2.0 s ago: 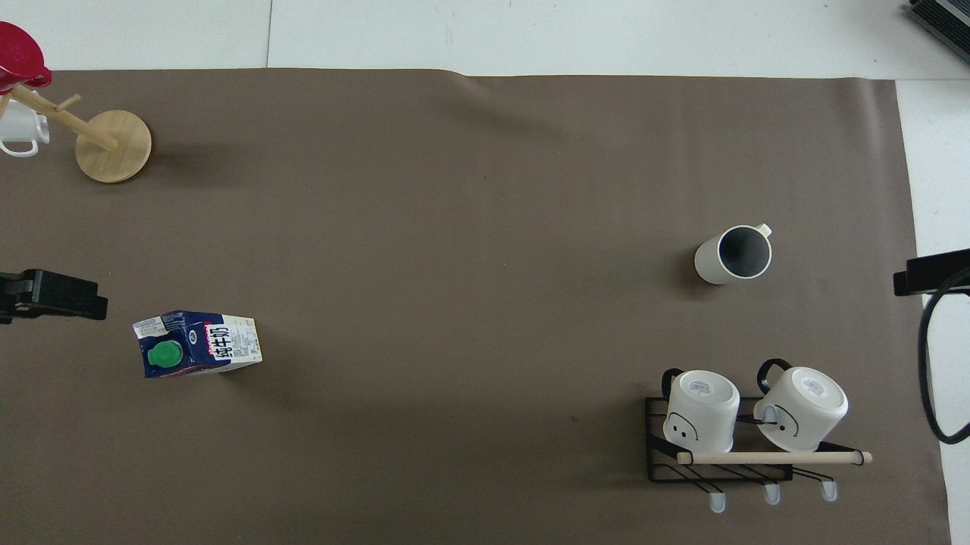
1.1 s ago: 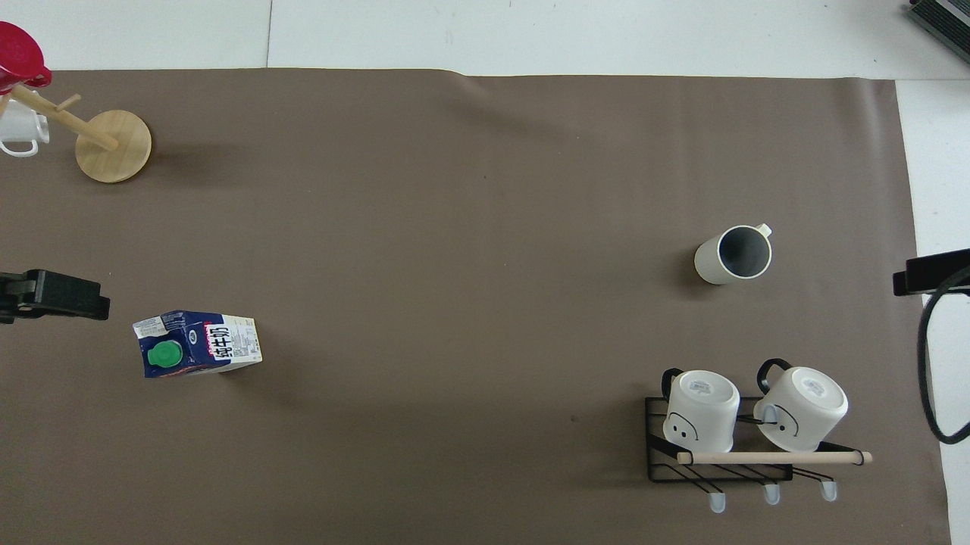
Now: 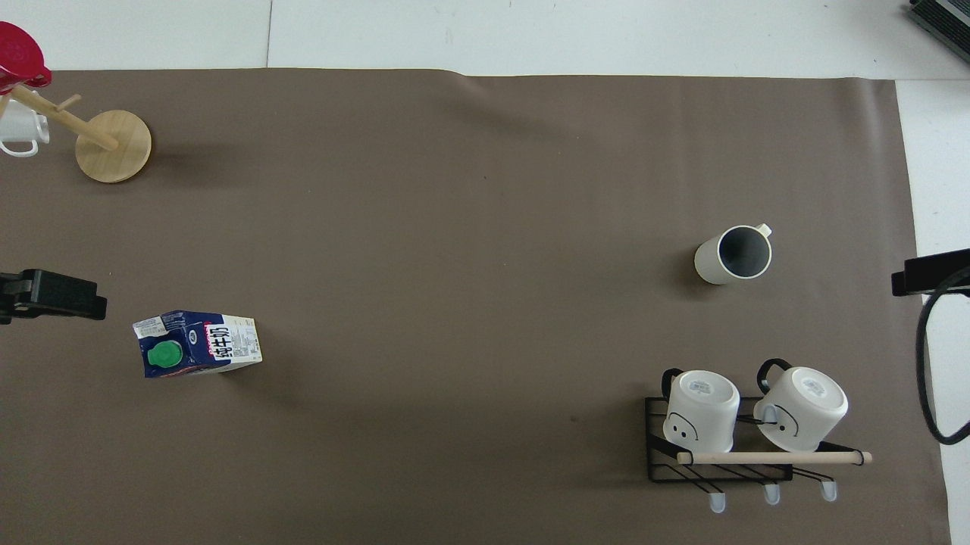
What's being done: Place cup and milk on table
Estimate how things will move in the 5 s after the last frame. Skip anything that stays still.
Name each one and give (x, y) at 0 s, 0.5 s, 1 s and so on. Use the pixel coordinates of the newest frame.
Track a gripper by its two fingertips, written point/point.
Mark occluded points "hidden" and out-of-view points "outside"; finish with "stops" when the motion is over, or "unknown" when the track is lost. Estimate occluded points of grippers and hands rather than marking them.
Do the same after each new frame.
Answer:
robot's right gripper: outside/(902, 283) outside/(902, 283) outside/(895, 284) outside/(894, 284) (959, 287)/(867, 283) (862, 253)/(783, 254) (790, 236)/(725, 238) (760, 240)/(700, 245) (746, 247)/(691, 253) (726, 253)/(703, 255) (722, 245)/(720, 245)

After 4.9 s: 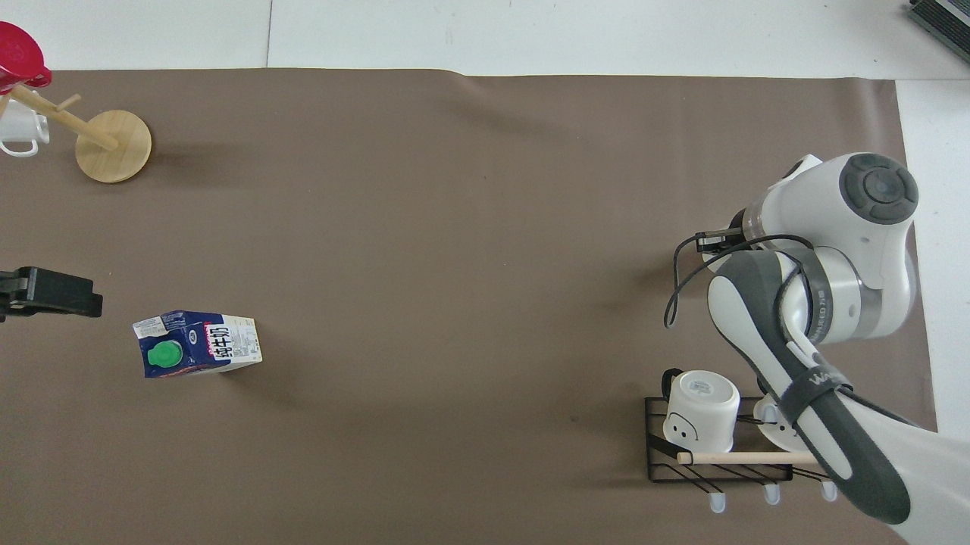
white cup with dark interior: (737, 253) (729, 250) (630, 279) hidden hidden hidden hidden hidden (526, 316) stops
robot's left gripper: (90, 304)/outside (92, 306)/(2, 312) (120, 341)/(36, 349) (166, 340)/(89, 350) (178, 333)/(105, 343) (187, 330)/(116, 340) (190, 327)/(119, 336) (197, 328)/(128, 336) (204, 332)/(138, 340) (203, 334)/(139, 341) (194, 334)/(143, 339)
robot's right gripper: (720, 246)/(718, 247) (712, 245)/(710, 245) (604, 272)/(602, 272) (529, 293)/(526, 293) (508, 305)/(505, 305) (504, 314)/(501, 314) (505, 316)/(503, 316) (519, 314)/(490, 315) (566, 280)/(503, 277) (657, 256)/(590, 252) (825, 264)/(751, 260)

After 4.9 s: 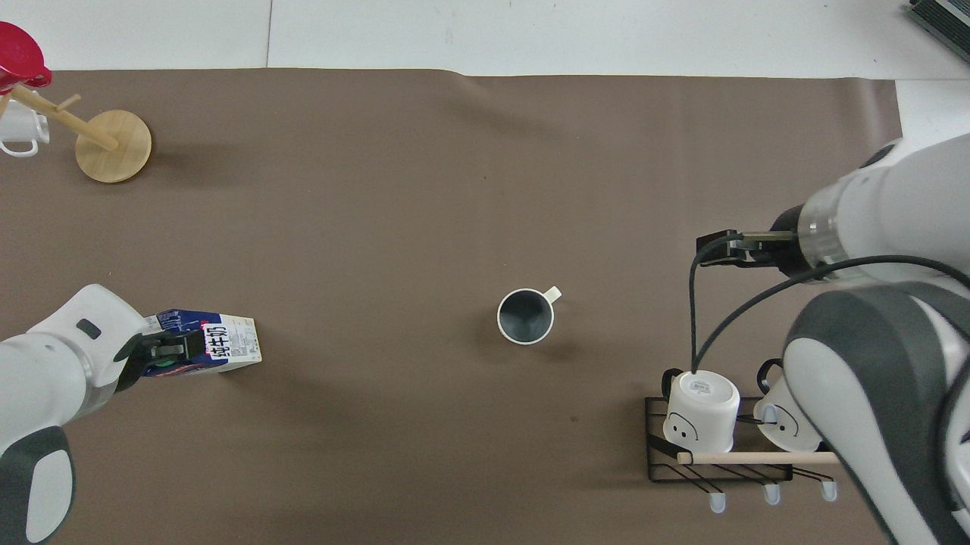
blue milk carton: (196, 344) (194, 344) (194, 339) (267, 317) (342, 300) (413, 304) (429, 310) (439, 313) hidden hidden hidden
robot's left gripper: (196, 334)/(143, 339) (191, 334)/(146, 339) (187, 331)/(147, 335) (256, 320)/(218, 327) (339, 287)/(300, 291) (409, 288)/(373, 291) (432, 301)/(397, 304) (446, 308)/(411, 312) (450, 307)/(414, 310) (456, 307)/(407, 311) (466, 303)/(401, 308)
robot's right gripper: (777, 260)/(704, 257) (920, 282)/(843, 277) outside/(934, 274) outside/(910, 281) outside/(906, 290) outside/(907, 290) outside/(907, 290) outside/(908, 290) outside/(908, 288) outside/(905, 289) outside/(895, 300)

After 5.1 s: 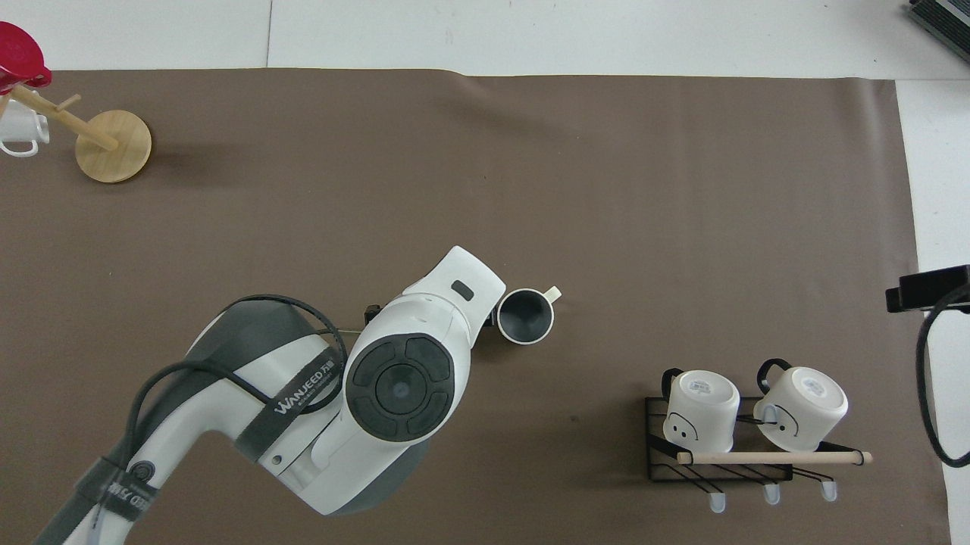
robot's left gripper: (467, 300)/(401, 307) (448, 289)/(376, 299) (339, 270)/(256, 274) (215, 272)/(126, 272) (157, 277)/(64, 274) (83, 274)/outside (81, 280)/outside (102, 282)/(12, 286) (125, 295)/(38, 296) stops

